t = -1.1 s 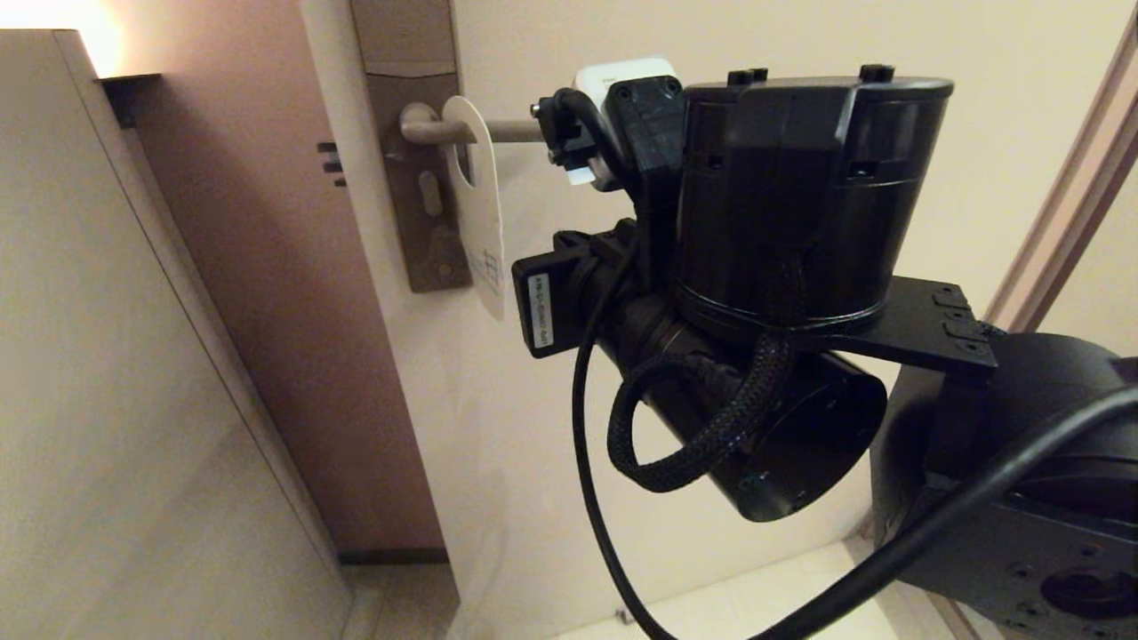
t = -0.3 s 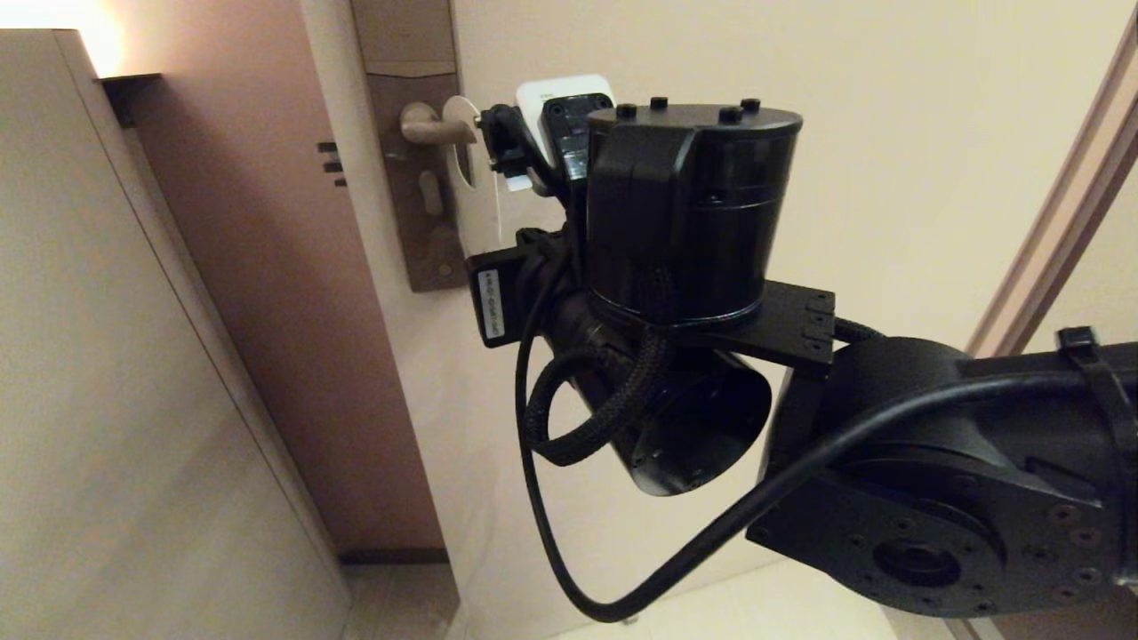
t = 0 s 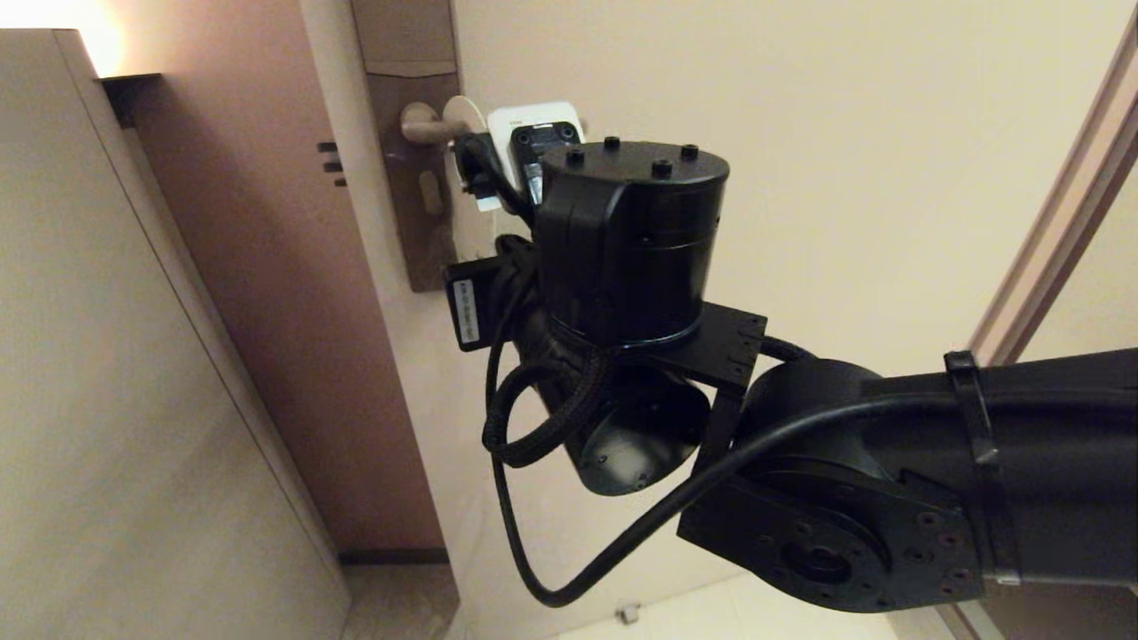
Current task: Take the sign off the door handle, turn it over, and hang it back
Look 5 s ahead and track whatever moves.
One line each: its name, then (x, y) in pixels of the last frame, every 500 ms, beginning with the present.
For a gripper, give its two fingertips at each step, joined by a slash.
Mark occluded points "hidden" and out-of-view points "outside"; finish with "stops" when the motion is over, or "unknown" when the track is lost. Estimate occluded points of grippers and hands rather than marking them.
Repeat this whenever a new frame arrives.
blue and white door hanger sign: (478, 206) (466, 205) (453, 204) (427, 205) stops
robot's right gripper: (498, 236)/(500, 235) (461, 230)/(463, 229) (432, 224)/(435, 224) (409, 219)/(411, 219) (396, 202)/(399, 202) (393, 217)/(396, 217) (399, 241)/(401, 241) (429, 273)/(431, 272) (513, 285)/(516, 284) (710, 276)/(712, 276) (887, 282)/(890, 281)

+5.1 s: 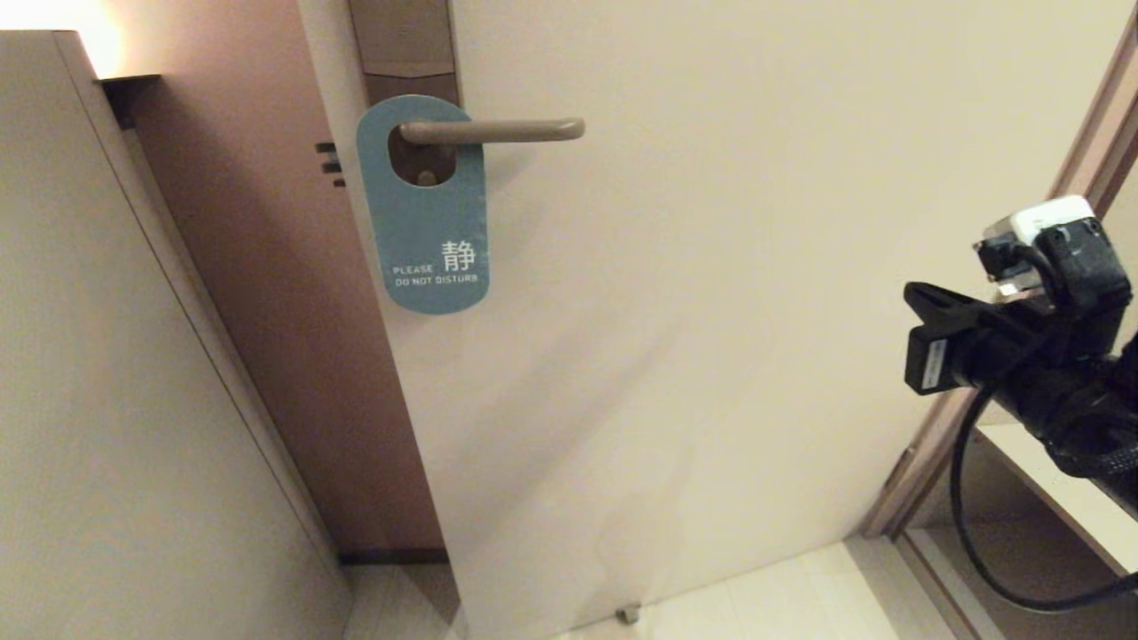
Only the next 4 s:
robot's right gripper: (905, 285)/(907, 284) (1003, 383)/(1005, 382) (1094, 524)/(1096, 524) outside outside stops

